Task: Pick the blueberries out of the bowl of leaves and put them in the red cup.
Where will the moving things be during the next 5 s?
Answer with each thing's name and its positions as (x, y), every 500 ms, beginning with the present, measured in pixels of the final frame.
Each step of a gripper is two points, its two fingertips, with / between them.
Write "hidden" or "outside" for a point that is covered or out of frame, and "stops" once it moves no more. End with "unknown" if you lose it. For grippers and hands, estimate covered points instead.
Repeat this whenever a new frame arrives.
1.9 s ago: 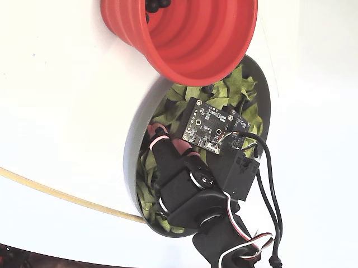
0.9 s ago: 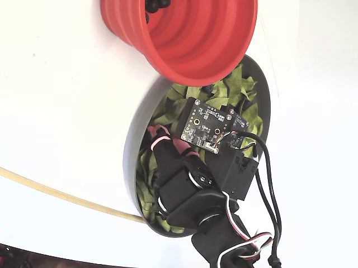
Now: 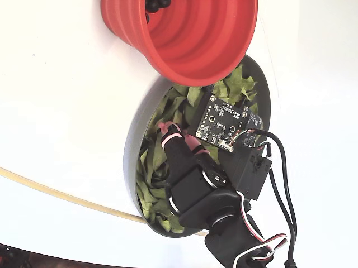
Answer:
gripper: (182, 132)/(180, 131) (190, 134)/(187, 133) (204, 136)/(201, 135) (216, 136)/(214, 135) (224, 135)/(221, 134) (226, 126)/(223, 125) (245, 100)/(242, 99) (259, 70)/(256, 69) (250, 50)/(246, 48) (252, 36)/(240, 28) (263, 51)/(253, 43)

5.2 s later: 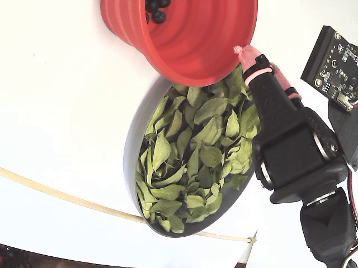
gripper: (264, 60)/(255, 53) (278, 79)/(270, 72) (287, 98)/(281, 91) (261, 112)/(255, 107) (244, 112)/(238, 107) (239, 104)/(233, 99) (233, 100)/(228, 94) (229, 92)/(224, 87) (222, 94)/(216, 88) stops

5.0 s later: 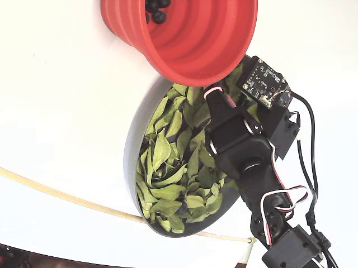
gripper: (221, 93)/(215, 86) (219, 87)/(213, 80) (214, 88)/(209, 82) (213, 90)/(208, 84) (213, 90)/(211, 88) (211, 92)/(209, 90) (212, 91)/(210, 89) (219, 90)/(217, 88) (213, 97)/(210, 95) (223, 97)/(221, 95) (231, 96)/(229, 94)

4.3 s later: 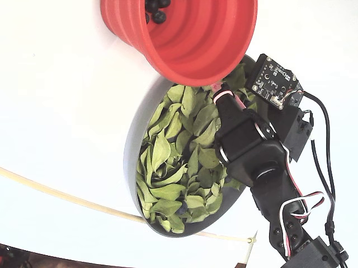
gripper: (228, 93)/(226, 91) (234, 96)/(232, 94) (240, 95)/(238, 93) (246, 97)/(244, 95) (264, 92)/(262, 90) (265, 83)/(263, 81) (287, 72)/(285, 69) (279, 59)/(277, 56) (267, 47)/(265, 45) (259, 34)/(256, 31) (251, 29)/(248, 26)

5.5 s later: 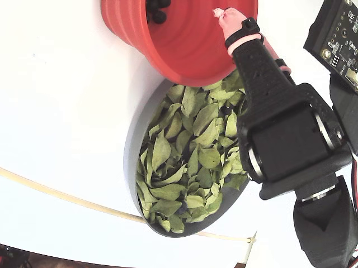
gripper: (248, 28)/(239, 19) (256, 53)/(249, 45) (271, 80)/(265, 73) (274, 96)/(269, 90) (280, 112)/(276, 105) (289, 118)/(286, 111) (278, 125)/(274, 119) (266, 133)/(262, 127) (254, 136)/(249, 130) (249, 131)/(245, 126) (244, 130)/(240, 125)

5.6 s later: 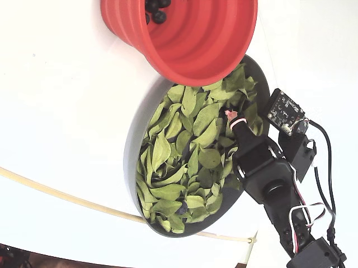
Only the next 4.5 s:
gripper: (242, 124)/(238, 119) (240, 119)/(237, 113) (236, 116)/(232, 110) (237, 113)/(234, 107) (233, 113)/(230, 107) (231, 113)/(228, 107) (227, 115)/(225, 110) (222, 117)/(220, 114) (223, 119)/(221, 117) (224, 120)/(223, 118)

